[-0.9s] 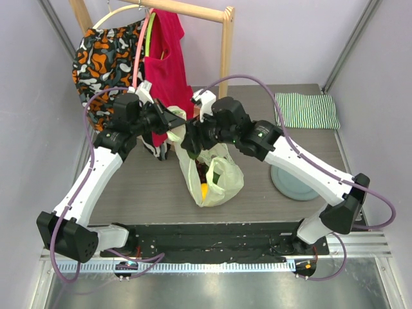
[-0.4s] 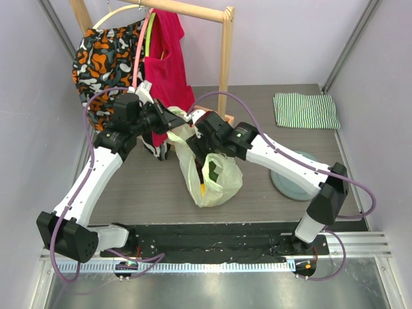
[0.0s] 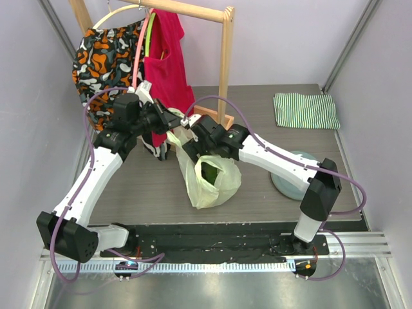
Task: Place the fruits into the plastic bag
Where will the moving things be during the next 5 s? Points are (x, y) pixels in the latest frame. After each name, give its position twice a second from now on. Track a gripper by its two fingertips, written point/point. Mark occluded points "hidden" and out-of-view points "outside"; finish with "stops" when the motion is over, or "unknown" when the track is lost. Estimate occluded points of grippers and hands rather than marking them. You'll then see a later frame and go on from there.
pale green plastic bag: (206, 169) (205, 171) (202, 174) (202, 174) (202, 174) (202, 174) (202, 168) (209, 148) (212, 152) (215, 155) (220, 157)
robot's left gripper: (184, 120)/(184, 120) (184, 120)/(184, 120) (184, 120)/(184, 120) (183, 118)/(183, 118) (183, 117)/(183, 117) (183, 117)/(183, 117) (182, 118)/(182, 118) (177, 102)/(177, 102) (181, 114)/(181, 114) (175, 126)/(183, 123) (158, 122)/(176, 118)
robot's right gripper: (198, 164)/(214, 151) (190, 161)/(208, 147) (177, 138)/(196, 124) (199, 173)/(211, 162) (189, 200)/(202, 190) (174, 198)/(190, 184) (190, 173)/(190, 172) (260, 98)/(260, 97) (254, 95)/(254, 95) (249, 104)/(255, 104) (248, 109)/(274, 106)

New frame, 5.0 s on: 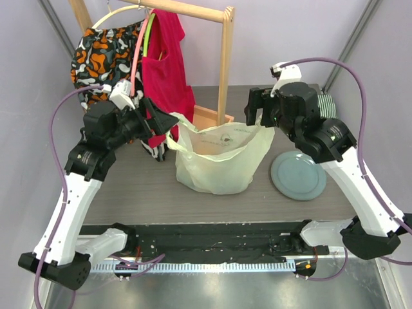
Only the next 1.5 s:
pale green plastic bag: (219, 157) (227, 160) (230, 162) (232, 162)
robot's left gripper: (159, 122)/(177, 118) (146, 123)/(165, 117) (144, 124)/(163, 118) (143, 125)/(162, 118)
robot's right gripper: (247, 109)/(273, 105) (260, 121)/(288, 119) (266, 141)/(295, 140) (289, 127)/(321, 130)

